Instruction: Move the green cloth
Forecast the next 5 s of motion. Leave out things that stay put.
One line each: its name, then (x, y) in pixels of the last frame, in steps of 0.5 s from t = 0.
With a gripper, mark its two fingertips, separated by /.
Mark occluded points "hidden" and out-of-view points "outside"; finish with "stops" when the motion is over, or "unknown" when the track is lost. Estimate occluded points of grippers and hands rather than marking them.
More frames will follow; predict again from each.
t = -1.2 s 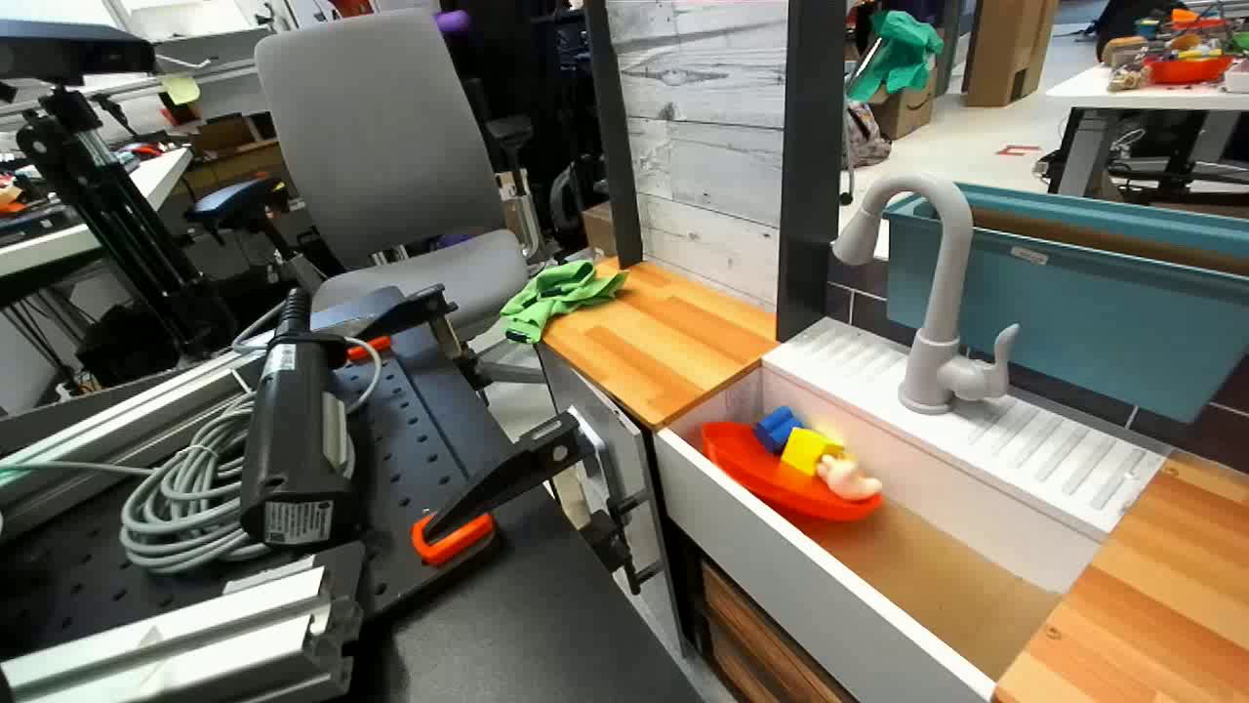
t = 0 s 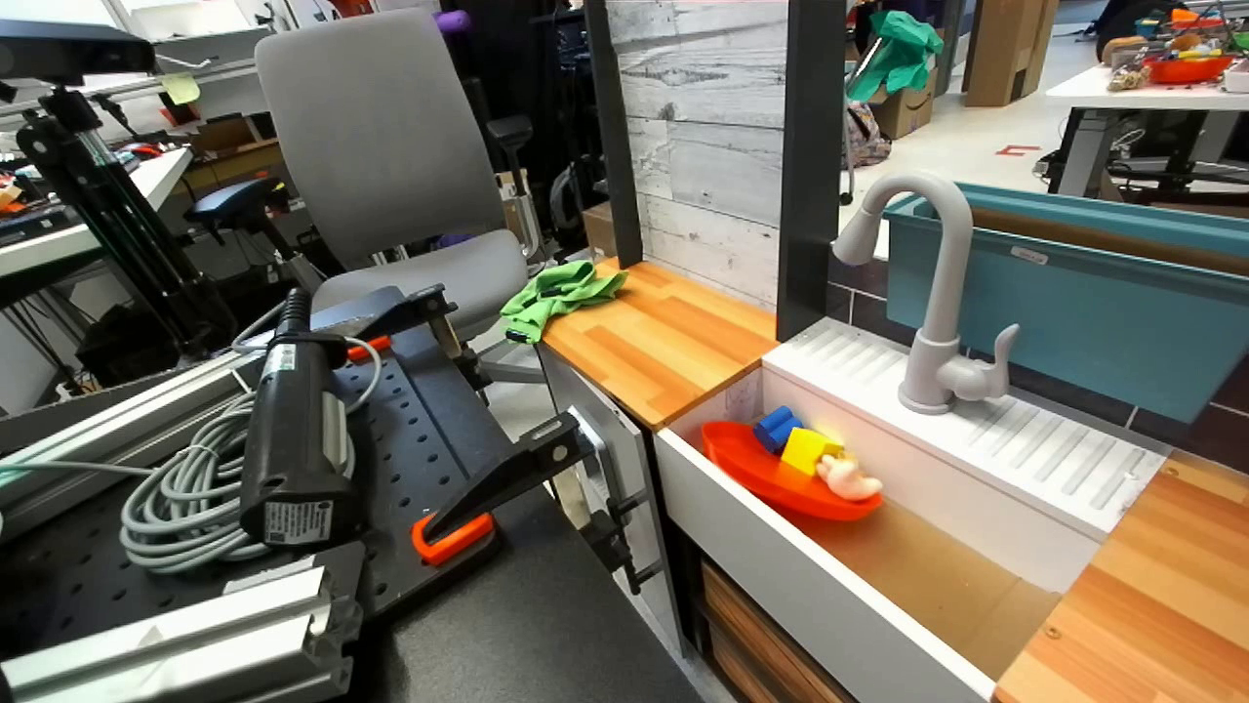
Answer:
gripper: outside outside outside (407, 64)/(381, 58) (426, 80)/(397, 70) (499, 145)/(467, 125) (521, 210)/(491, 185) (526, 222)/(496, 196) (553, 248)/(526, 222) (563, 280)/(536, 254) (562, 285)/(536, 262)

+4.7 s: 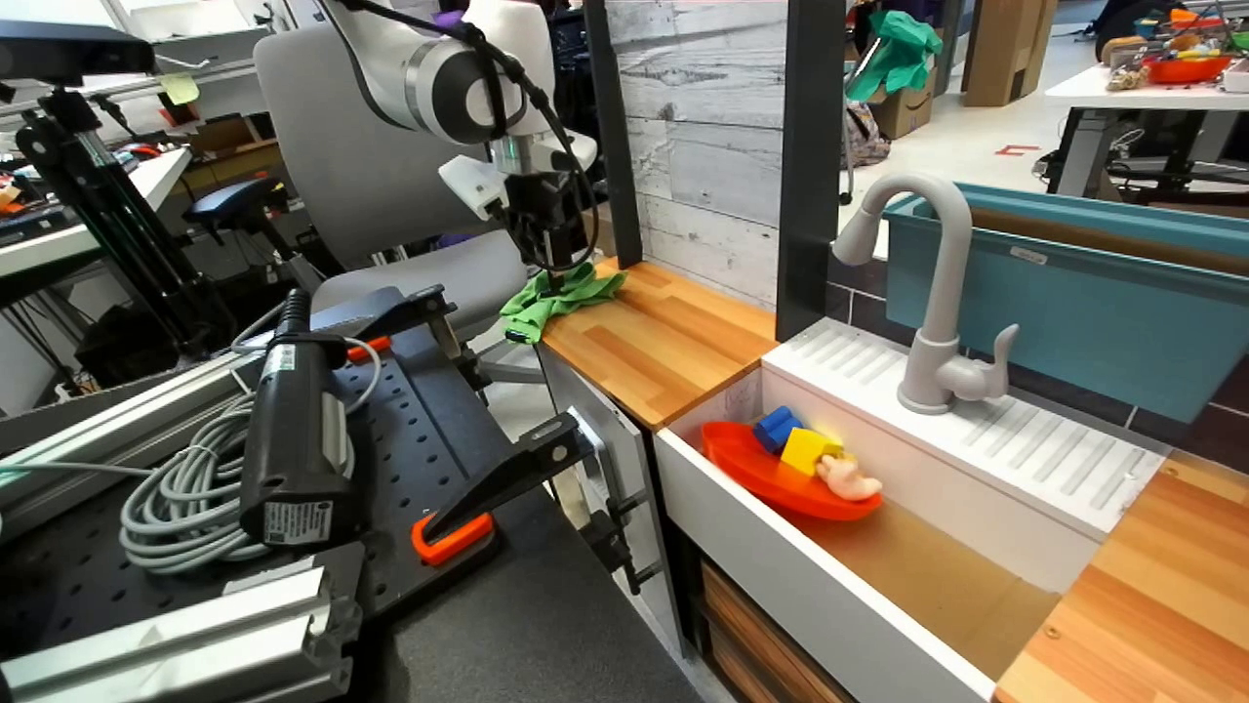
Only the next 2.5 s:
green cloth: (558, 299) (558, 299) (560, 301) (577, 306) (615, 312) (640, 342)
gripper: (558, 285)/(531, 261) (572, 285)/(545, 262) (583, 301)/(555, 278) (604, 310)/(577, 288) (643, 317)/(616, 291) (671, 356)/(646, 323)

